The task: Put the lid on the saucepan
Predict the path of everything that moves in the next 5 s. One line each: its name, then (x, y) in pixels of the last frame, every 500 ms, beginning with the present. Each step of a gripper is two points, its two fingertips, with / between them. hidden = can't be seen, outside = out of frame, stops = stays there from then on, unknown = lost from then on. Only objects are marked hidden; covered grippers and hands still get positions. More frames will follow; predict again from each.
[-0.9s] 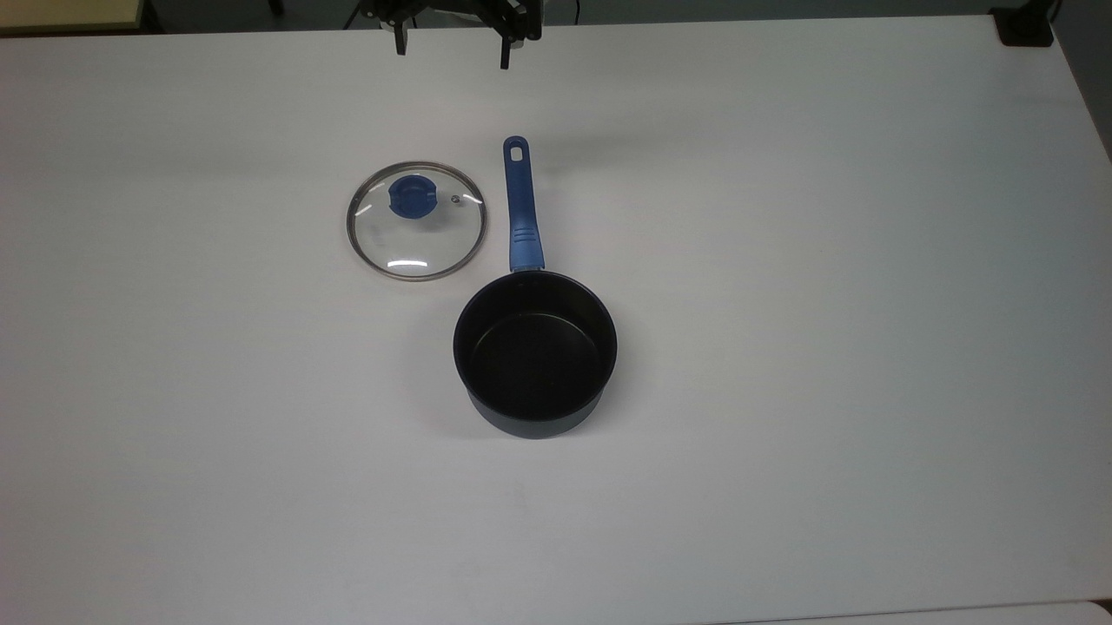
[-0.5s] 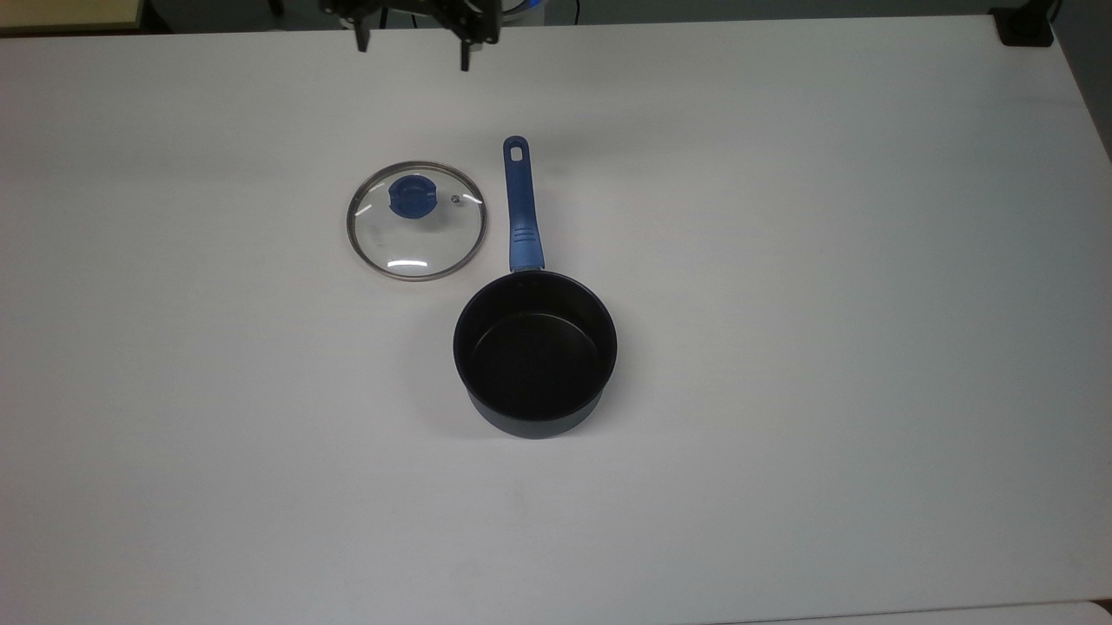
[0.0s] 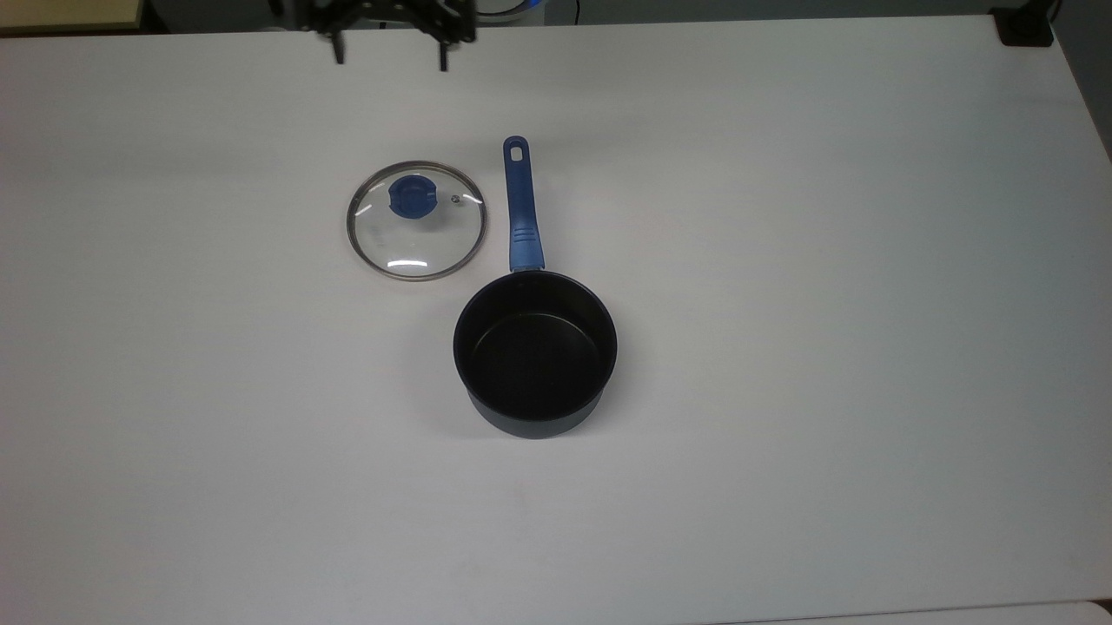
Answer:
glass lid with blue knob: (415, 219) (415, 219) (415, 219) (417, 219) (420, 220) (409, 220) (401, 250) (496, 315) (528, 337) (535, 343) (534, 356)
black two-finger gripper: (341, 62)/(443, 69) (329, 135)/(418, 122) (363, 192)/(442, 178) (382, 207)/(455, 198) (391, 213)/(452, 207) (380, 211)/(436, 207) (368, 234)/(432, 232) (461, 295)/(530, 292) (496, 318)/(565, 314) (504, 330)/(572, 324) (490, 326)/(581, 318)

